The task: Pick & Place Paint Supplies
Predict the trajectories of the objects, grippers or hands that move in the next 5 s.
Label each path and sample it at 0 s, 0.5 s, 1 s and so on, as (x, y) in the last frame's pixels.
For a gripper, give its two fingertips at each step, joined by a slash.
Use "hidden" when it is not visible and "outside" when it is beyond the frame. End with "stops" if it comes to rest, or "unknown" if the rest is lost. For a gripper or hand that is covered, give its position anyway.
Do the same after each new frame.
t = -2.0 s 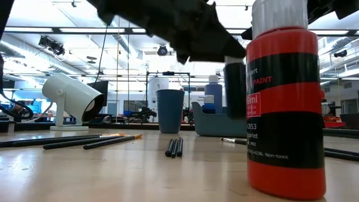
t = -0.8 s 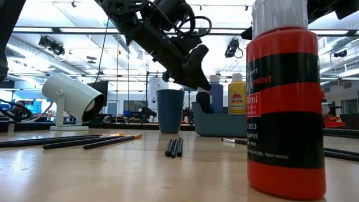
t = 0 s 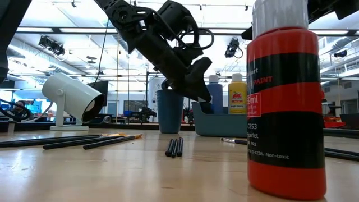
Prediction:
red paint bottle: (285, 97) (286, 97) (288, 97) (288, 97) (288, 97) (288, 97) (289, 95) (283, 30) (246, 9) (235, 19) (238, 9)
robot's left gripper: (201, 100)/(209, 99) (219, 65)/(227, 61) (247, 19)/outside outside outside (303, 18)/outside (300, 46)/(309, 10) outside outside outside outside
robot's right gripper: (253, 26)/(242, 37) (299, 2)/(273, 22) outside/(295, 7) outside/(276, 18) outside/(274, 13) outside/(272, 14) outside/(271, 15) (269, 9)/(251, 24) outside/(228, 10) outside/(236, 9) outside/(230, 6)

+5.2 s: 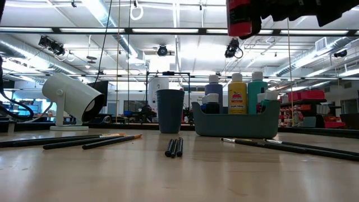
red paint bottle: (238, 4) (234, 6) (230, 8) (227, 8) (224, 7) (223, 8) (218, 16) (217, 17) (224, 38) (234, 74) (242, 100)
robot's left gripper: outside outside outside (216, 26)/(230, 9) (224, 17)/(235, 2) (223, 19)/(230, 10) (217, 32)/(224, 24) (216, 35)/(224, 27) (210, 38)/(222, 30) stops
robot's right gripper: outside/(229, 5) outside/(230, 6) (231, 0)/(222, 12) outside outside outside/(215, 3) outside outside (218, 30)/(217, 34) (225, 67)/(228, 68) (231, 81)/(234, 82)

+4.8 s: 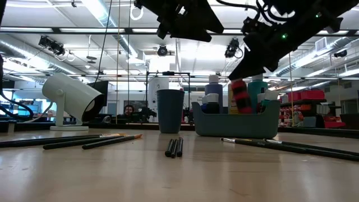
red paint bottle: (241, 95) (245, 108) (247, 114) stops
green paint bottle: hidden hidden hidden hidden hidden hidden hidden hidden hidden (224, 77) (225, 91)
small teal paint bottle: (265, 112) (265, 112) (257, 113) stops
robot's left gripper: (210, 39)/(221, 31) (213, 38)/(224, 29) (213, 38)/(224, 29) (213, 38)/(224, 29) (213, 39)/(224, 29) (214, 38)/(225, 28) (214, 37)/(225, 27) (214, 37)/(225, 27) (213, 33)/(225, 20) outside (199, 0)/outside
robot's right gripper: (230, 78)/(233, 79) (235, 93)/(238, 93) (234, 93)/(238, 93) (234, 42)/(230, 48) outside outside outside outside outside/(257, 9) (217, 54)/(220, 56) (212, 77)/(216, 78)

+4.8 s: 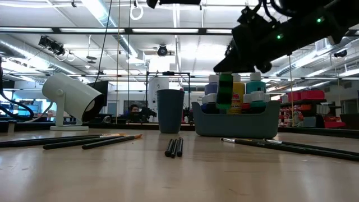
black paint bottle: (213, 114) (206, 113) stops
green paint bottle: (225, 88) (224, 96) (222, 98) (219, 100) (215, 107) stops
robot's right gripper: (215, 71)/(218, 72) (215, 84)/(219, 84) (210, 82)/(213, 83) (209, 84)/(213, 84) (208, 68)/(212, 69) outside outside outside outside outside outside

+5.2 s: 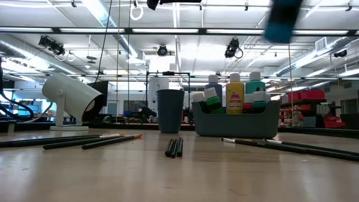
blue paint bottle: (284, 10) (257, 69) (266, 63) (268, 76) (267, 88) (266, 93) (267, 99) (267, 101) (267, 101) hidden hidden
large yellow paint bottle: (235, 103) (235, 103) (234, 103) (233, 103) (228, 101) (225, 100) (228, 101) stops
large turquoise paint bottle: (255, 103) (255, 103) (254, 103) (252, 103) (247, 102) (245, 101) (249, 102) (251, 102) (251, 102) (251, 102) hidden
small teal paint bottle: (259, 113) (259, 113) (259, 113) (259, 113) (257, 110) (259, 106) stops
robot's left gripper: outside outside outside outside outside outside outside outside (201, 18)/(208, 4) (200, 23)/(207, 10) (202, 19)/(208, 8)
robot's right gripper: outside (246, 48)/(248, 47) (256, 47)/(259, 47) (257, 61)/(260, 61) (259, 77)/(262, 77) (256, 76)/(260, 77) (259, 88)/(264, 89) (248, 56)/(251, 60) (248, 36)/(243, 41) (231, 74)/(224, 68) (223, 106)/(219, 92)

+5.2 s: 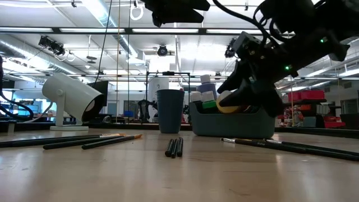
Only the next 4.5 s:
black paint bottle: (201, 113) (204, 113) (206, 114) stops
green paint bottle: (210, 111) (214, 112) (217, 113) stops
robot's left gripper: (202, 19)/(208, 8) (202, 19)/(208, 8) (202, 19)/(208, 8) (202, 19)/(208, 8) (202, 19)/(208, 8) (202, 19)/(208, 8) (197, 22)/(204, 15) (191, 10)/(198, 2) (191, 13)/(199, 4) (191, 13)/(199, 5)
robot's right gripper: (220, 104)/(219, 92) (223, 106)/(221, 96) (220, 88)/(220, 82) (221, 75)/(224, 73) (222, 82)/(226, 80) (222, 78)/(227, 76) (217, 57)/(222, 55) (241, 66)/(238, 67) (267, 96)/(265, 95) (261, 94)/(261, 91)

